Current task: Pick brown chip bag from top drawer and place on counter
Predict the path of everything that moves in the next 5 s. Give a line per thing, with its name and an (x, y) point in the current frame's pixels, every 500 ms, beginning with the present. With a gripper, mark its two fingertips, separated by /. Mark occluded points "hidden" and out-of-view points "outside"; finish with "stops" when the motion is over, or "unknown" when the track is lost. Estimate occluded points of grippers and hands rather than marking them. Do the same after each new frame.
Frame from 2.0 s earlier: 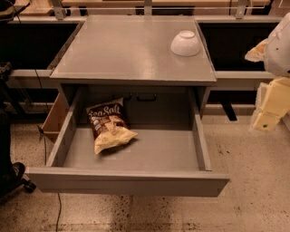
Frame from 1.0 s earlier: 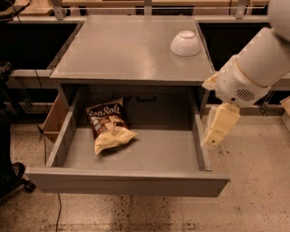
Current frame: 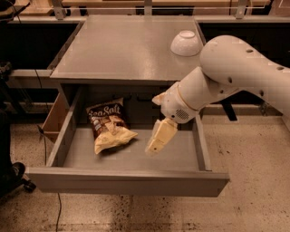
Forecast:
brown chip bag: (110, 126) (110, 126) (110, 126) (110, 126) (110, 126) (110, 126) (110, 123) (113, 121) (117, 122) (129, 113) (132, 100)
robot gripper: (149, 153)/(153, 100) (139, 152)/(147, 102) (125, 148)/(136, 103) (117, 146)/(131, 104) (109, 143)/(126, 106) (103, 140)/(120, 111) (100, 135)/(113, 117) (106, 129)/(114, 118) (112, 121)/(119, 114) (127, 111)/(132, 103) (135, 97)/(140, 88)

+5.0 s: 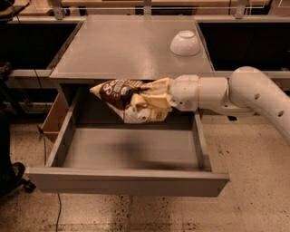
brown chip bag: (132, 100) (130, 80) (130, 52) (121, 41) (113, 36) (112, 43) (107, 47) (104, 50) (104, 53) stops
robot gripper: (135, 97)/(140, 88) (134, 69)/(140, 61) (132, 44)/(138, 36) (123, 32)/(131, 24) (112, 28)/(120, 20) (109, 36)/(116, 28) (103, 43)/(111, 35) (99, 48)/(109, 36) (96, 55)/(108, 35) (105, 63)/(123, 24) (125, 73)/(137, 29)

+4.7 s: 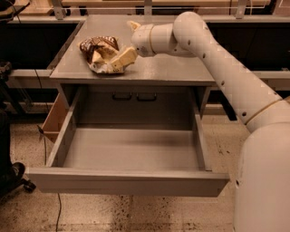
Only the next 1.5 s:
robot gripper: (111, 65)/(128, 23) (132, 77)/(141, 32) (153, 88)/(161, 36) (167, 96)/(177, 38)

